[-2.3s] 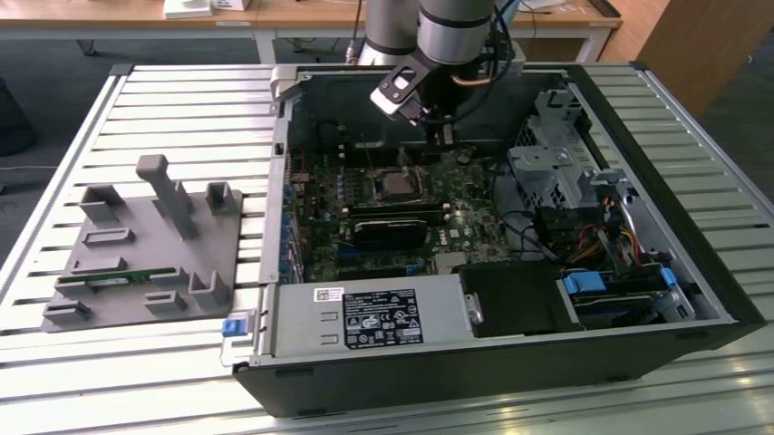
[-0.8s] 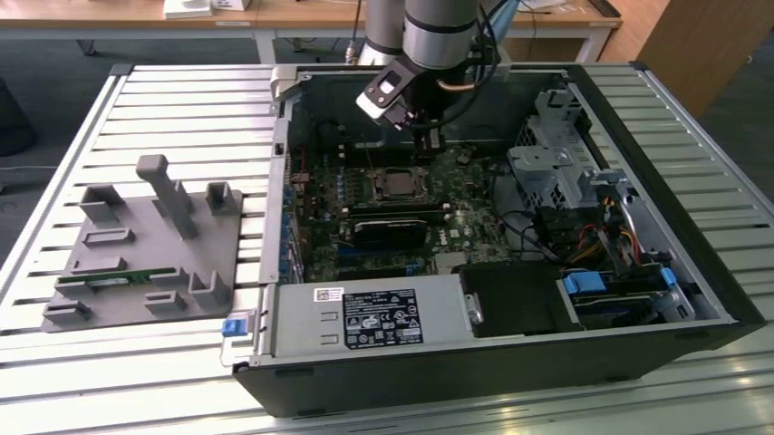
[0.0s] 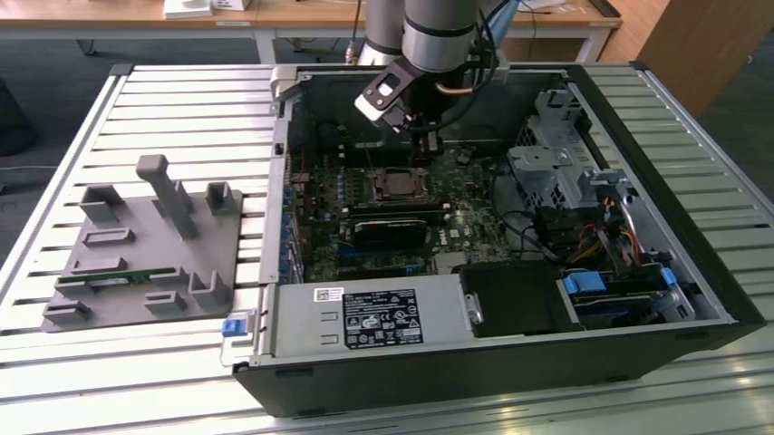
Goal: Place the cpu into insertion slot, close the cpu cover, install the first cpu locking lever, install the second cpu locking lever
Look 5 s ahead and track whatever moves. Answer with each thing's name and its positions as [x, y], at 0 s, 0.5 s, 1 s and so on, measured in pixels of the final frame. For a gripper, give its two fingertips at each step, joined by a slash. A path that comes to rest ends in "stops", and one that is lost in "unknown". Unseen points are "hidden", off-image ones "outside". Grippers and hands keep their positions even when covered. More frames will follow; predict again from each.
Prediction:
metal CPU socket cover: [398, 158] [398, 158] [398, 158] [398, 158] [398, 158] [398, 159] [398, 160] [398, 163] [398, 167] [398, 171] [398, 175]
gripper: [417, 174]/[417, 174] [410, 175]/[410, 175] [407, 176]/[407, 176] [405, 177]/[405, 177] [404, 178]/[404, 177] [403, 178]/[403, 178] [400, 179]/[400, 178] [396, 180]/[396, 179] [394, 182]/[394, 182] [391, 185]/[391, 185] [389, 187]/[389, 187]

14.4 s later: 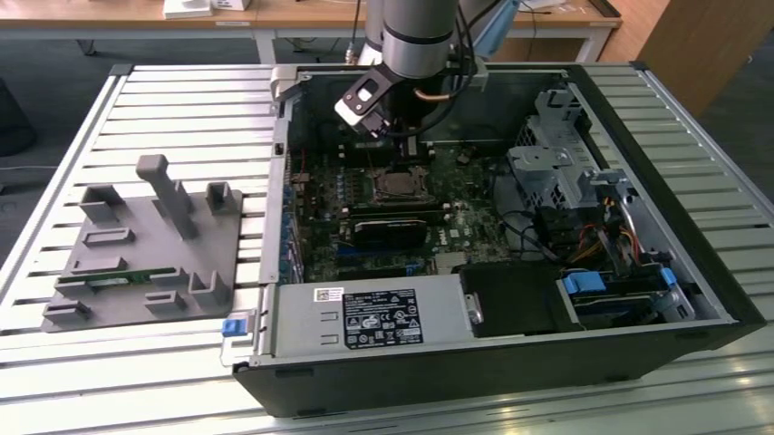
gripper: [399, 178]/[399, 178] [400, 176]/[400, 176] [400, 174]/[400, 174] [400, 173]/[400, 172] [400, 171]/[400, 171] [401, 170]/[400, 170] [401, 169]/[401, 168] [401, 167]/[401, 166] [401, 165]/[401, 165] [402, 162]/[402, 162] [402, 159]/[402, 159]

